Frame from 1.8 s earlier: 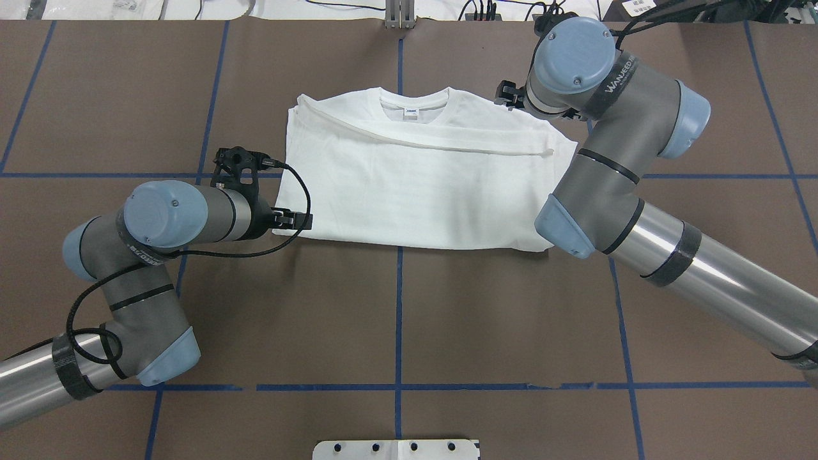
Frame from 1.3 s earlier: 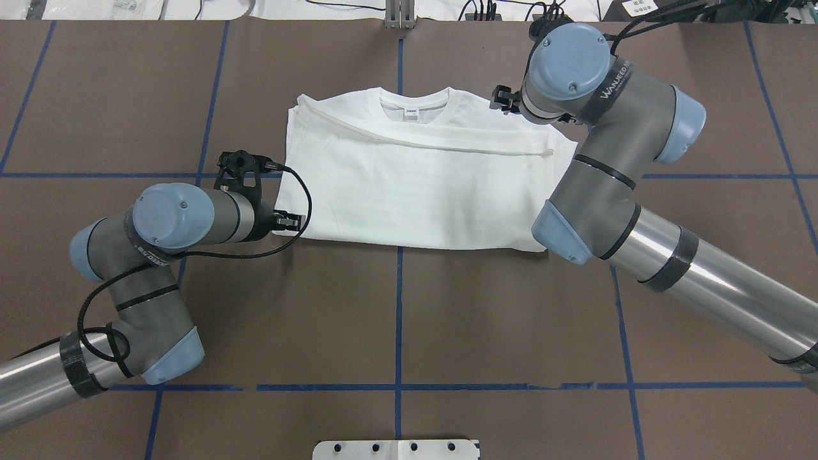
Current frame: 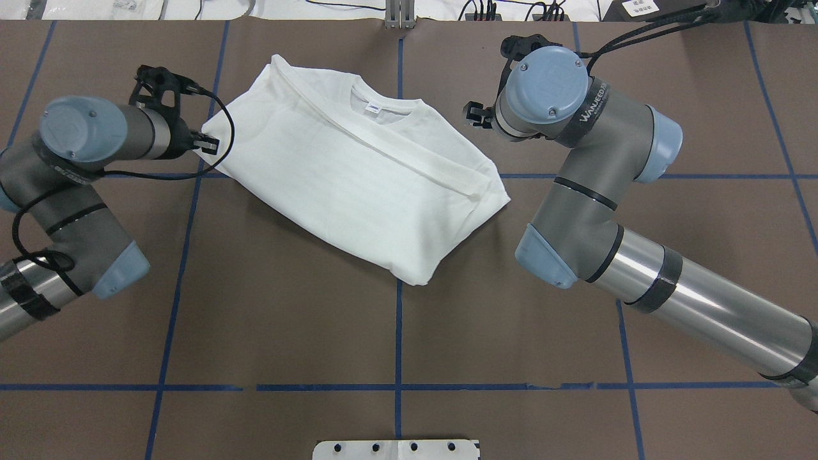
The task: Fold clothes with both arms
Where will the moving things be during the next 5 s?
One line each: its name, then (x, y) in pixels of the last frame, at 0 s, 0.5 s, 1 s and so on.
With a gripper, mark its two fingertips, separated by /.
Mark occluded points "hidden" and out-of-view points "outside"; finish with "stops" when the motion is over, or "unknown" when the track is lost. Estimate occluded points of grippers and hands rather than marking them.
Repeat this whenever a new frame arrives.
white T-shirt: (355, 169) (318, 155) (311, 151) (311, 151) (311, 151) (312, 151) (313, 151) (325, 156) (343, 183) (348, 208) (350, 211)
robot's left gripper: (208, 141)/(209, 141) (182, 88)/(183, 89) (182, 68)/(203, 74) (169, 74)/(211, 86) (171, 78)/(213, 90) (170, 79)/(212, 90) (170, 79)/(212, 90) (171, 79)/(213, 90) (172, 78)/(214, 90) stops
robot's right gripper: (478, 125)/(527, 134) (464, 131)/(513, 142) (435, 152)/(482, 166) (407, 185)/(444, 203) (404, 209)/(438, 226) (407, 216)/(435, 230) (423, 220)/(427, 222) (453, 211)/(453, 212) (459, 260)/(459, 261) (428, 318)/(429, 318) (419, 285)/(448, 293)

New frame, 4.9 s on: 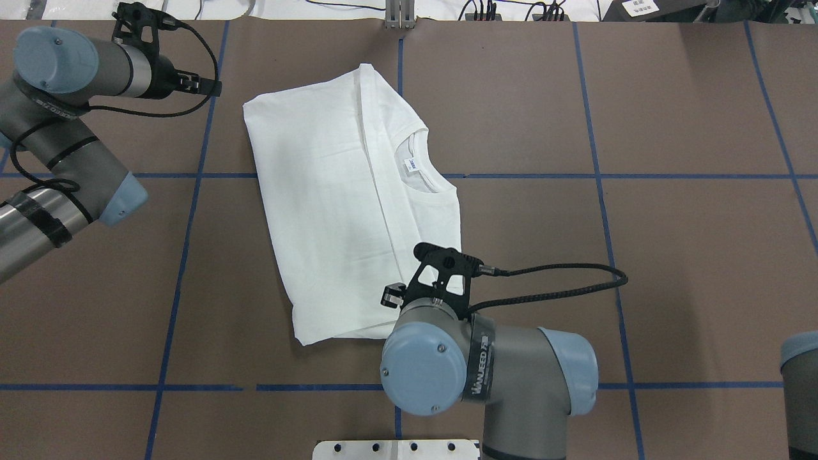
robot's left gripper: (178, 78)/(219, 89) (182, 80)/(223, 91) (178, 94)/(218, 105) (166, 103)/(206, 113) stops
robot's right gripper: (419, 294)/(444, 302) (409, 223)/(461, 229) (371, 161)/(417, 166) (360, 131)/(403, 132) (357, 130)/(398, 131) (363, 138)/(404, 136) (383, 126)/(422, 116) (429, 109)/(467, 92) (405, 111)/(447, 101) (367, 157)/(410, 152) (380, 172)/(421, 163)

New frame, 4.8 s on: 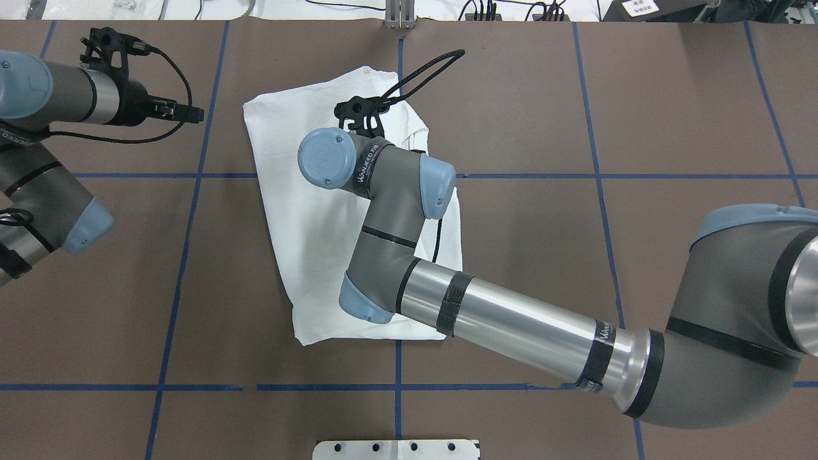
robot's left gripper: (162, 106)/(202, 116) (162, 106)/(202, 115) (162, 106)/(202, 116) (169, 106)/(210, 113) (179, 139)/(219, 142) (183, 151)/(223, 154) stops
robot's right gripper: (372, 168)/(414, 162) (393, 176)/(432, 165) (445, 165)/(483, 145) (434, 151)/(476, 137) (398, 183)/(443, 179) (378, 218)/(418, 215) (395, 227)/(424, 224) (408, 224)/(409, 224) (427, 214)/(428, 214) (445, 222)/(464, 218) (423, 229)/(467, 221)

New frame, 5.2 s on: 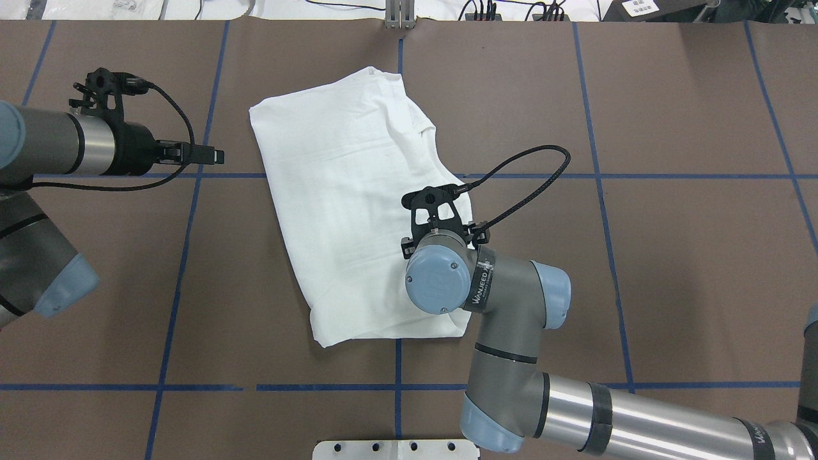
robot's left gripper: (184, 154)/(223, 157) (184, 154)/(223, 157) (191, 160)/(230, 162) (228, 205)/(269, 199) (274, 279)/(316, 264) (297, 326)/(337, 308) (308, 334)/(344, 318) (322, 330)/(341, 322) (332, 328)/(336, 326) stops
robot's right gripper: (425, 237)/(469, 227) (456, 252)/(502, 241) (475, 260)/(524, 247) (454, 262)/(503, 257) (462, 263)/(507, 263) (463, 260)/(507, 263) (463, 260)/(507, 263) (464, 260)/(508, 263) (464, 261)/(508, 265) (450, 256)/(491, 270) (451, 269)/(487, 288)

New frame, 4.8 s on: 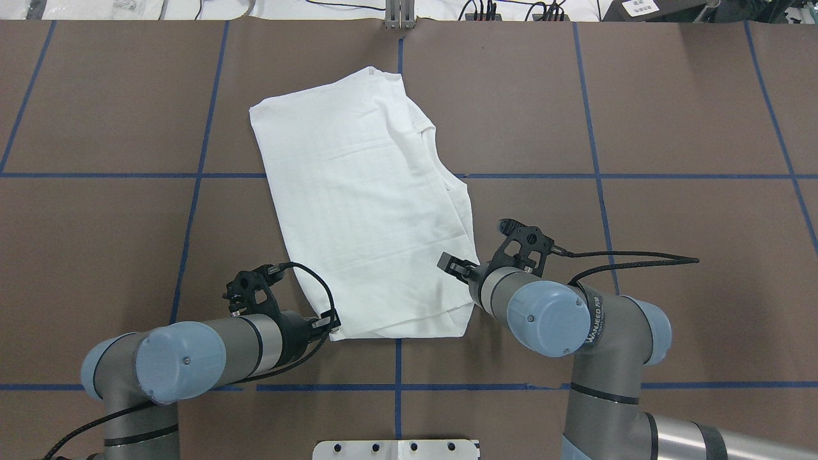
white T-shirt: (363, 210) (363, 210) (363, 210) (363, 210) (363, 210) (367, 216) (375, 229) (383, 250) (378, 221) (373, 199) (373, 195)
robot's left gripper: (335, 324)/(336, 324) (334, 323)/(335, 323) (334, 322)/(335, 321) (334, 321)/(334, 321) (334, 321)/(335, 321) (335, 320)/(336, 320) (338, 320)/(338, 320) (326, 314)/(327, 314) (309, 248)/(310, 247) (286, 166)/(286, 165) (290, 149)/(290, 149)
robot's right gripper: (449, 263)/(487, 281) (449, 277)/(485, 296) (440, 281)/(474, 300) (432, 276)/(465, 295) (438, 275)/(454, 286) (446, 276)/(448, 277) (451, 286)/(454, 287) (453, 315)/(455, 317) (440, 277)/(443, 279) (423, 184)/(426, 186) (393, 139)/(395, 140)

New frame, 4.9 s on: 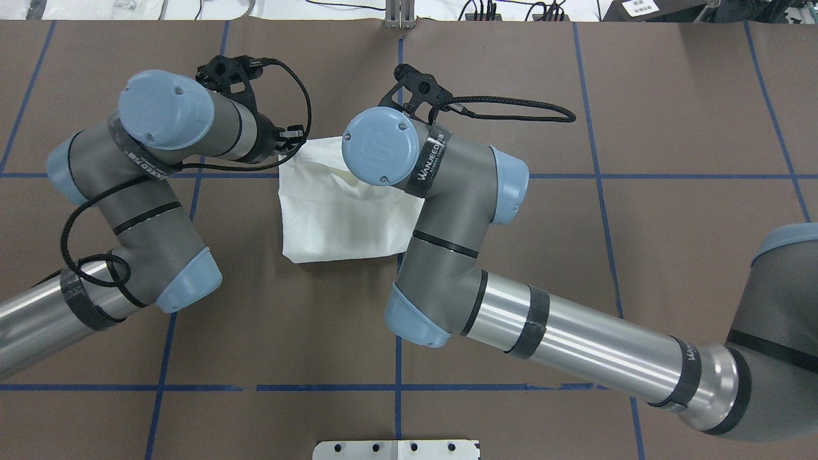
robot's left gripper: (289, 149)/(290, 149) (293, 151)/(294, 151) (267, 134)/(289, 134) (228, 119)/(274, 123) (225, 120)/(271, 124) (219, 122)/(266, 126) stops
robot's right gripper: (394, 141)/(397, 142) (399, 136)/(402, 137) (385, 127)/(415, 140) (366, 144)/(410, 162) (378, 159)/(420, 174) (428, 129)/(469, 139) (437, 100)/(478, 110) (404, 89)/(444, 105) (395, 100)/(430, 119) (403, 108)/(414, 115) (437, 95)/(437, 95)

